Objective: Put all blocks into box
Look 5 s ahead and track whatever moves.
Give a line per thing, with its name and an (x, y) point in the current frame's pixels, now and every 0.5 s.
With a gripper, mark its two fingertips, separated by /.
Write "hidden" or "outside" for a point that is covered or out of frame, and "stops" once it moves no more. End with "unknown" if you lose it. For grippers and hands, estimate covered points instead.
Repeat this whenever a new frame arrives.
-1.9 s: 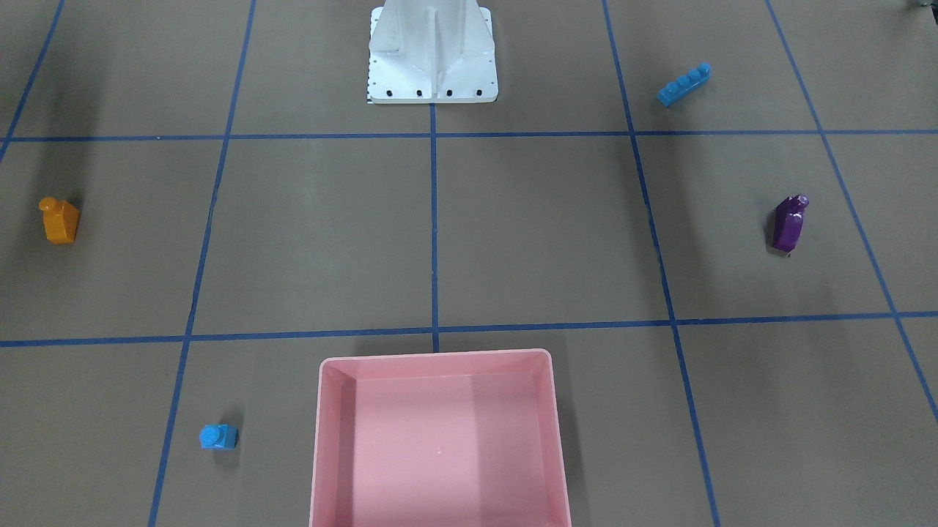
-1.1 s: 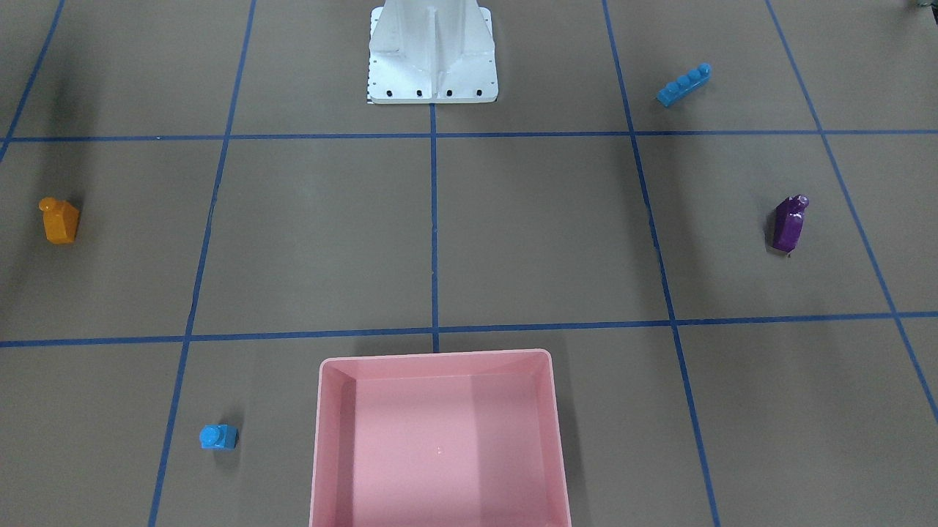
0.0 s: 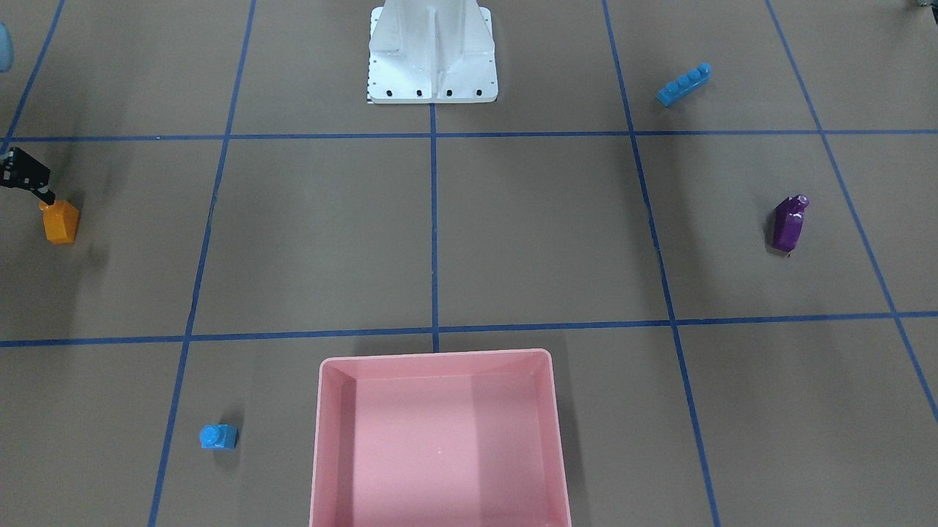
orange block: (59, 221) (59, 221) (64, 222) (88, 233) (151, 261) (255, 302) (315, 351) (375, 399) (414, 412) (440, 402) (441, 401)
robot's left gripper: outside outside outside outside outside outside outside/(934, 186) outside/(929, 186) outside/(893, 189) (899, 215)/(852, 187) (870, 215)/(823, 190)
robot's right gripper: (51, 203)/outside (74, 211)/(20, 219) (85, 215)/(53, 219) (89, 219)/(70, 222) (163, 253)/(144, 260) (271, 293)/(249, 299) (380, 377)/(355, 380) (409, 416)/(384, 418) (426, 413)/(380, 414) (416, 400)/(345, 400) (321, 357)/(246, 363)

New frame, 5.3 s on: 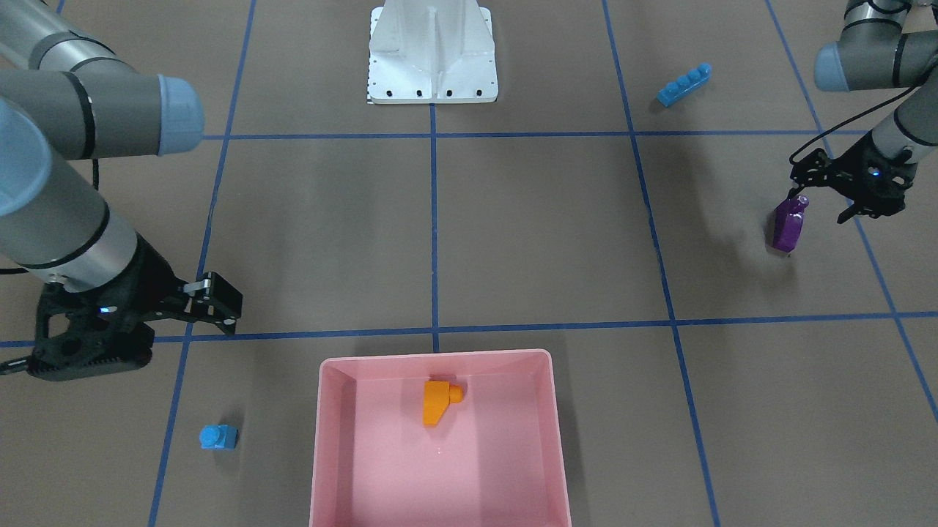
purple block: (790, 224) (790, 224) (789, 228) (754, 257) (697, 296) (566, 350) (501, 394) (503, 410) (510, 403) stops
small blue block: (218, 436) (218, 436) (218, 436) (218, 436) (218, 436) (218, 436) (218, 436) (218, 436) (218, 436) (217, 440) (212, 457)
robot's left gripper: (836, 220)/(789, 197) (811, 221)/(768, 199) (799, 222)/(782, 213) (780, 241)/(761, 235) (709, 279)/(689, 278) (561, 317)/(538, 320) (498, 378)/(475, 384) (506, 385)/(471, 390) (575, 342)/(511, 339) (607, 308)/(545, 303) (607, 303)/(545, 297)
robot's right gripper: (229, 328)/(155, 340) (170, 311)/(97, 325) (161, 310)/(89, 324) (153, 311)/(80, 325) (147, 319)/(76, 333) (147, 336)/(78, 351) (152, 342)/(83, 357) (179, 380)/(110, 392) (198, 415)/(129, 423) (241, 436)/(179, 437) (239, 435)/(207, 436)

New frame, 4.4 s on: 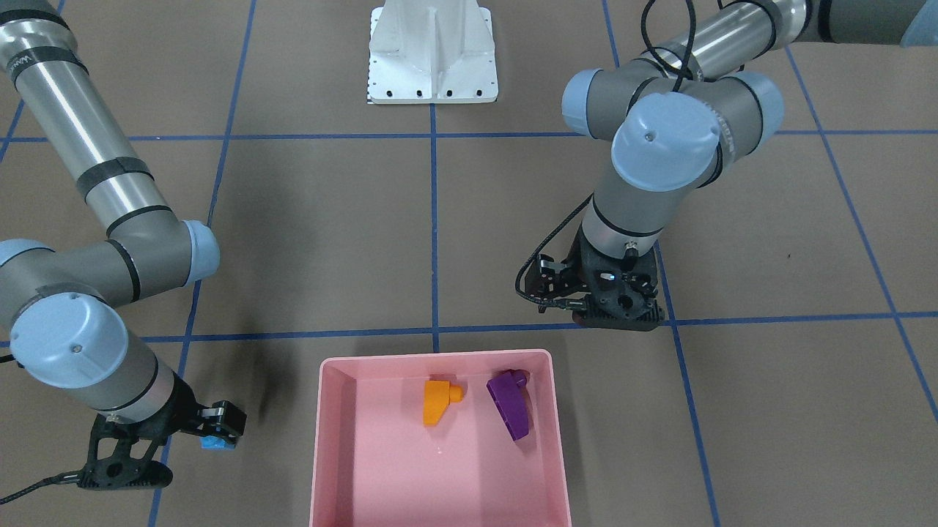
small blue block: (218, 436) (213, 453) (208, 470) (202, 487) (294, 474) (381, 461) (397, 467) stops
robot's left gripper: (605, 313)/(543, 308) (607, 303)/(545, 297) (605, 301)/(543, 295) (608, 288)/(547, 280) (655, 248)/(595, 233) (676, 231)/(616, 216) (667, 213)/(611, 198) (669, 176)/(619, 162) (676, 136)/(636, 117) (673, 111)/(640, 87) (680, 101)/(650, 77)
robot's right gripper: (231, 437)/(167, 439) (245, 434)/(201, 434) (219, 453)/(195, 453) (223, 485)/(198, 482) (330, 481)/(306, 475) (388, 458)/(353, 449) (394, 402)/(327, 391) (312, 341)/(238, 336) (222, 308)/(143, 309) (209, 305)/(130, 306) (207, 305)/(129, 306)

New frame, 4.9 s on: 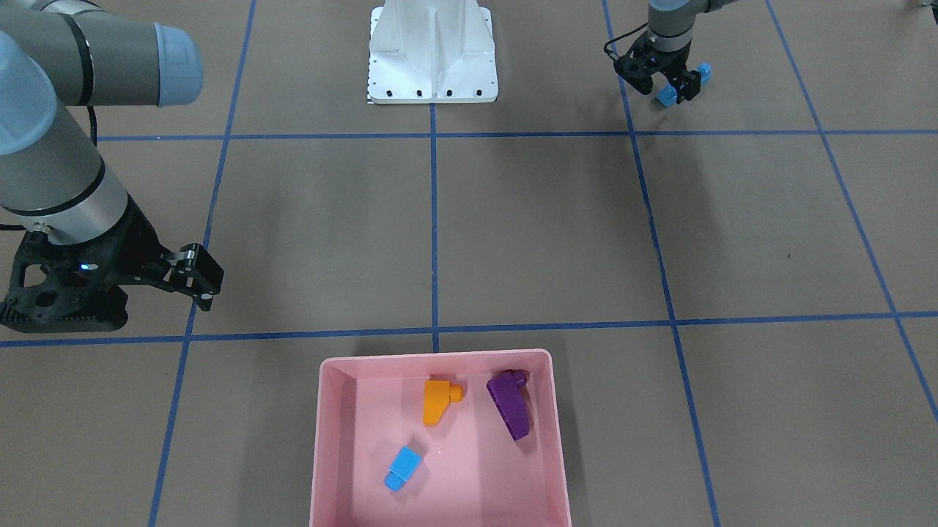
long blue block: (684, 83) (674, 83) (663, 83) (636, 106) (595, 148) (562, 209) (543, 306) (524, 402) (511, 467) stops
robot's left gripper: (679, 101)/(649, 77) (680, 100)/(655, 79) (668, 94)/(657, 85) (664, 106)/(648, 99) (633, 143)/(613, 138) (546, 221)/(524, 220) (466, 338)/(441, 343) (519, 442)/(492, 451) (530, 444)/(477, 453) (586, 364)/(513, 359) (768, 296)/(694, 272)
robot's right gripper: (207, 305)/(129, 306) (208, 304)/(130, 305) (209, 304)/(131, 305) (204, 303)/(125, 307) (147, 292)/(66, 301) (78, 251)/outside (56, 211)/outside (36, 192)/outside (16, 166)/outside outside outside

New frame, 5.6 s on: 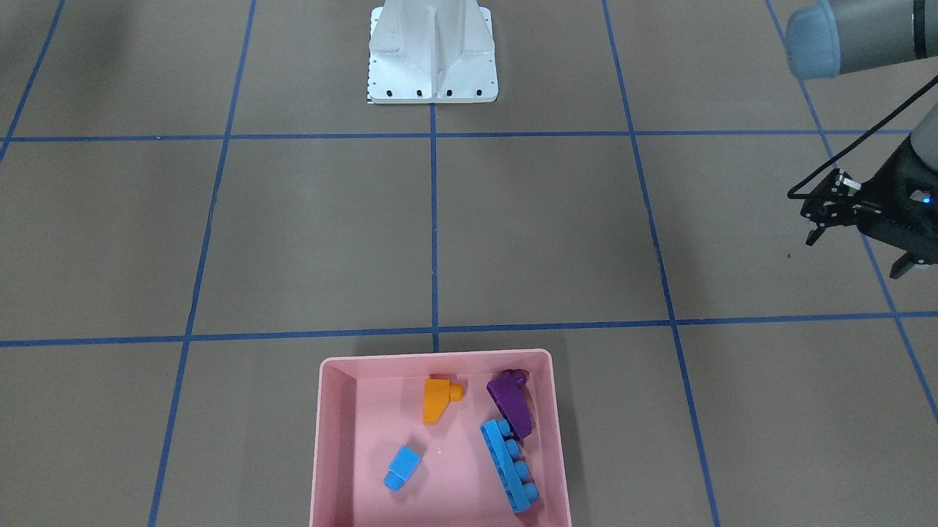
robot's left gripper: (887, 273)/(811, 242) (890, 252)/(814, 223) (890, 246)/(815, 217) (883, 243)/(810, 214) (880, 241)/(807, 212) (876, 238)/(804, 209) (880, 235)/(808, 207) (891, 224)/(822, 203) (920, 213)/(851, 196) outside/(931, 163) outside
robot's right gripper: outside outside outside outside outside outside outside outside outside outside (170, 314)/(143, 314)

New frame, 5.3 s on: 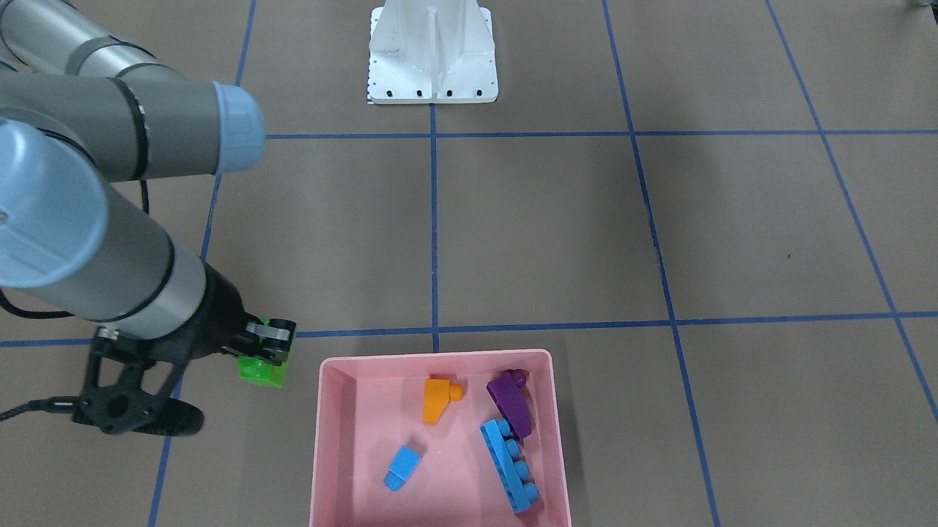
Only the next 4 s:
green block: (264, 357) (368, 411) (403, 431) (411, 438) (418, 444) stops
robot's right gripper: (281, 356)/(253, 353) (388, 414)/(361, 410) (430, 427)/(405, 424) (454, 423)/(389, 416) (432, 394)/(358, 389) (284, 384)/(199, 387) (61, 384)/outside outside outside

